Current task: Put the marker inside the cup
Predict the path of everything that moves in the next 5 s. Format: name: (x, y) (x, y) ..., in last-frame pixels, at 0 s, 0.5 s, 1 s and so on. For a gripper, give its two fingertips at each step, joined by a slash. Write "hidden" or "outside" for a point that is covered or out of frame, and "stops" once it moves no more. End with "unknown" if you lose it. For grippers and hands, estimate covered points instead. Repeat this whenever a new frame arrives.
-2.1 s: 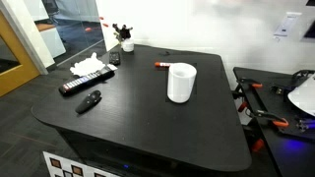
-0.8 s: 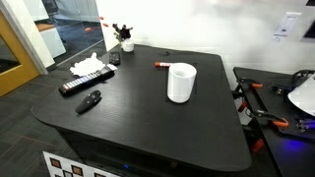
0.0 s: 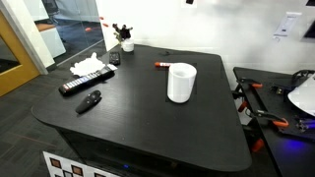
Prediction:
red and white marker: (166, 64) (166, 64) (166, 64) (166, 64) (166, 64) (166, 64) (166, 64) (166, 63) (165, 62) (162, 51) (157, 40)
gripper: (189, 1)/(189, 3) (184, 27)/(183, 33) (185, 37)/(183, 43) (181, 38)/(179, 45) (170, 45)/(168, 52) (162, 52)/(161, 59) (159, 58)/(158, 65) (156, 61)/(155, 64) (154, 61)/(154, 62) (150, 49)/(149, 50) (144, 35)/(144, 36)

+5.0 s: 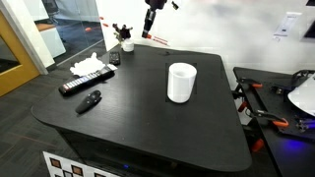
red and white marker: (157, 40) (170, 33) (183, 26) (191, 22) (187, 26) (183, 30) (180, 33) (180, 32) (184, 30) (187, 31) (186, 42)
gripper: (144, 35)/(144, 36) (157, 24)/(157, 25) (175, 17)/(175, 19) (175, 18)/(176, 19) (171, 21)/(172, 21) (167, 23)/(169, 24) (166, 26)/(169, 26) (168, 22)/(173, 22) (178, 17)/(184, 17) (188, 13)/(194, 13) (187, 26)/(193, 27)

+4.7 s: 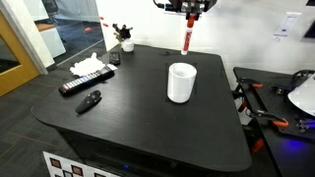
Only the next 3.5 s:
red and white marker: (188, 34) (183, 48) (181, 61) (179, 84) stops
gripper: (189, 17)/(196, 18) (184, 32)/(190, 33) (180, 45)/(186, 45) (173, 51)/(193, 52) (166, 43)/(198, 43) (161, 10)/(200, 8) outside outside

